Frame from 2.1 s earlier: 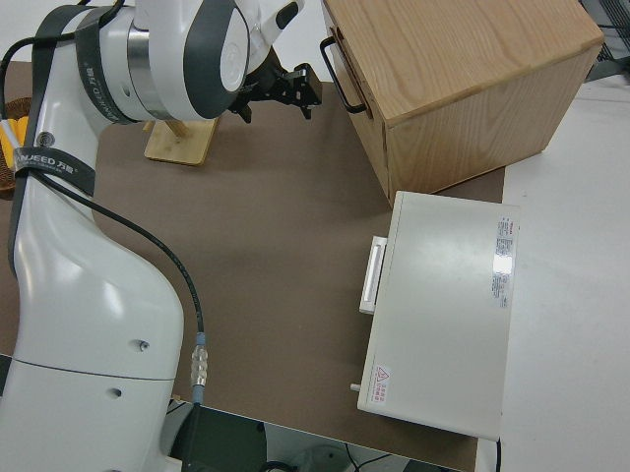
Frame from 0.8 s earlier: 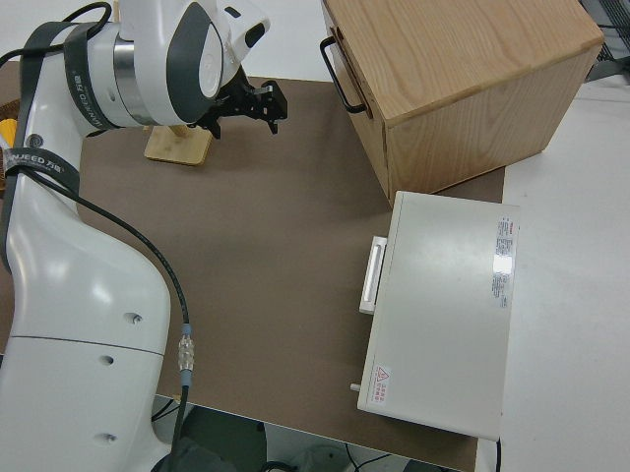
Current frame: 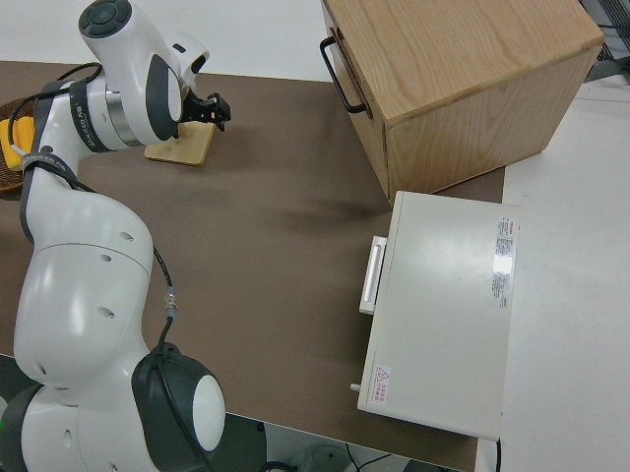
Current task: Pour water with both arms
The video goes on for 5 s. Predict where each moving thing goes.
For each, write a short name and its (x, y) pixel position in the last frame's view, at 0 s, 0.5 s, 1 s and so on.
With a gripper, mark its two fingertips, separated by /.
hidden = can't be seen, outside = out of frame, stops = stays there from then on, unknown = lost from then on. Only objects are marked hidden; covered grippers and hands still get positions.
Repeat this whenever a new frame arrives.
robot's right gripper: (221, 127)/(179, 135) (214, 110)/(175, 119) (207, 102)/(173, 110) (190, 98)/(186, 99) (192, 96)/(190, 96) (198, 88)/(196, 88) (214, 85)/(212, 85) (227, 82)/(225, 83) (238, 88)/(236, 89) (247, 129)/(245, 130) (220, 181)/(218, 181)

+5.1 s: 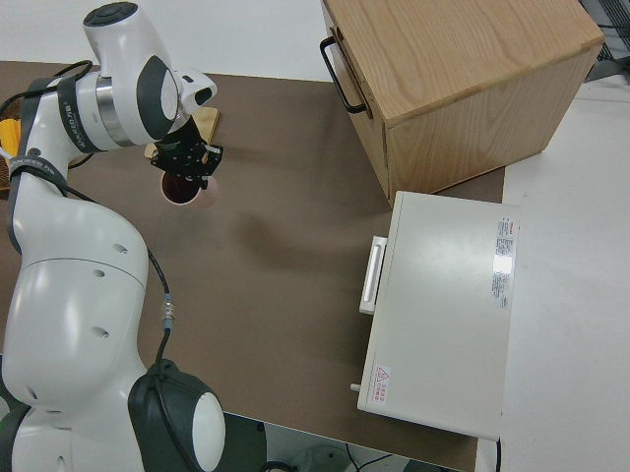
pink mug: (189, 189) (147, 201) (105, 212) (77, 220) (76, 221) (75, 221) hidden hidden hidden hidden hidden
white and clear bottle: hidden hidden hidden hidden hidden hidden hidden hidden (2, 234) (10, 237) (20, 240)
robot's left gripper: outside outside outside outside outside outside outside outside outside (13, 239)/outside (31, 252)/(10, 245)
robot's right gripper: (194, 191)/(192, 191) (128, 217)/(126, 217) (87, 231)/(85, 230) (81, 233)/(80, 232) (78, 235)/(77, 234) (91, 234)/(72, 220) (102, 213)/(73, 190) (141, 183)/(106, 158) (222, 167)/(180, 149) (295, 151)/(247, 143) (327, 131)/(276, 132)

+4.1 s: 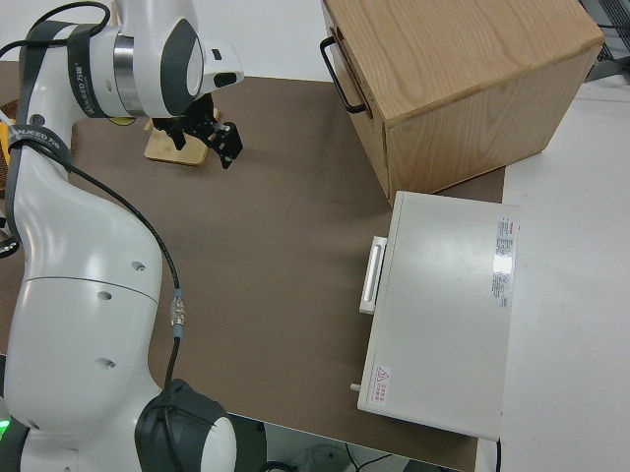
white and clear bottle: (2, 234) (12, 237) (21, 240) (28, 242) (30, 243) (31, 244) (30, 243) (28, 243) (25, 242) stops
robot's left gripper: outside (16, 241)/outside (33, 253)/(13, 246) (41, 254)/(21, 247) (43, 260)/(24, 252) (41, 252)/(22, 244) (41, 254)/(22, 245) (38, 255)/(19, 247) (37, 252)/(18, 244) (28, 253)/(8, 244) (34, 253)/(13, 244)
robot's right gripper: (231, 164)/(188, 148) (303, 149)/(254, 141) (330, 128)/(279, 130) (337, 123)/(286, 131) (333, 123)/(282, 131) (326, 116)/(274, 124) (323, 113)/(270, 122) (320, 106)/(265, 115) stops

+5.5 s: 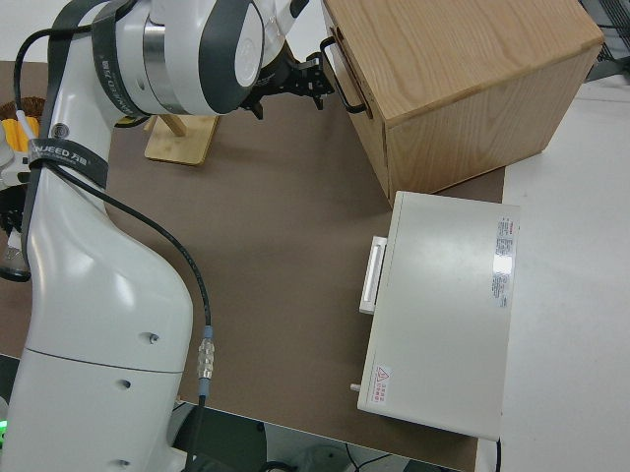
white and clear bottle: (22, 246) (21, 247) (20, 249) (20, 250) (21, 250) (22, 250) (23, 250) (23, 250) (24, 250) (22, 247) (8, 228)
robot's left gripper: (33, 253)/(13, 244) (34, 258)/(13, 248) (35, 259)/(15, 249) (30, 256)/(9, 247) (31, 256)/(10, 247) (32, 256)/(10, 247) (37, 255)/(16, 246) (37, 259)/(15, 250) (38, 263)/(16, 256) (42, 260)/(20, 254) (15, 228)/outside

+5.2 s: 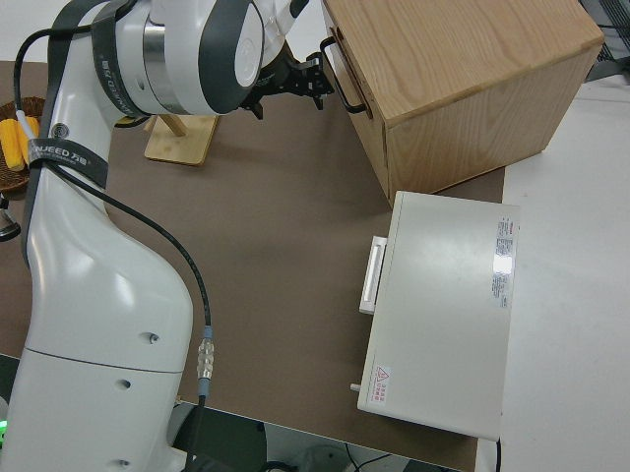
robot's left gripper: (1, 206)/outside outside outside outside outside outside outside outside outside outside outside

